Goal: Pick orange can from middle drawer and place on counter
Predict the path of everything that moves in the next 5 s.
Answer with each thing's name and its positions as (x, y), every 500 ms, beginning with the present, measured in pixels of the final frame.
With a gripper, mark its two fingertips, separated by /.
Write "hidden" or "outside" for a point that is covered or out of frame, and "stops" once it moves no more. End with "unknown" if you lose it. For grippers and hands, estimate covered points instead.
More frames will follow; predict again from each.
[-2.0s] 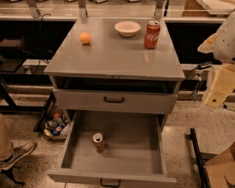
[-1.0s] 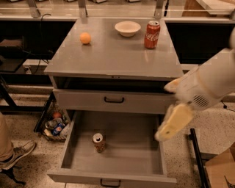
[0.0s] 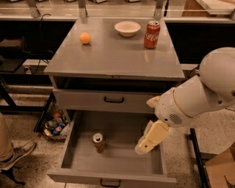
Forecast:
robot gripper with yellow fingers: (138, 151)/(148, 102) (129, 162)/(141, 119) (122, 170)/(136, 131) (118, 173)/(133, 137) (116, 171)/(132, 136) (113, 164)/(127, 130) (108, 159)/(122, 129) (102, 160)/(115, 130) (95, 159)/(108, 130) (91, 156)/(103, 130) (91, 150)/(99, 133)

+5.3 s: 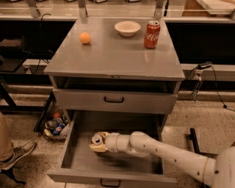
orange can: (98, 143) (112, 138) (125, 127) (127, 121) (130, 104) (133, 87) (134, 68) (136, 52) (138, 48) (138, 49) (140, 51)
robot gripper with yellow fingers: (90, 146)/(96, 134) (104, 142)/(107, 129) (117, 131)/(120, 117) (119, 126)/(121, 111) (121, 109)/(124, 92) (123, 93)/(126, 75) (124, 73)/(129, 55) (126, 54)/(131, 39) (128, 47)/(134, 35) (129, 47)/(135, 37) (130, 48)/(136, 39)

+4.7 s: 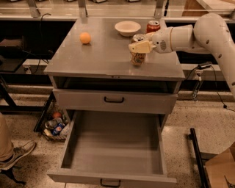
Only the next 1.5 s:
robot gripper with yellow fingers: (129, 47)/(135, 37) (130, 48)/(136, 39) (128, 49)/(136, 39) (126, 51)/(137, 39)

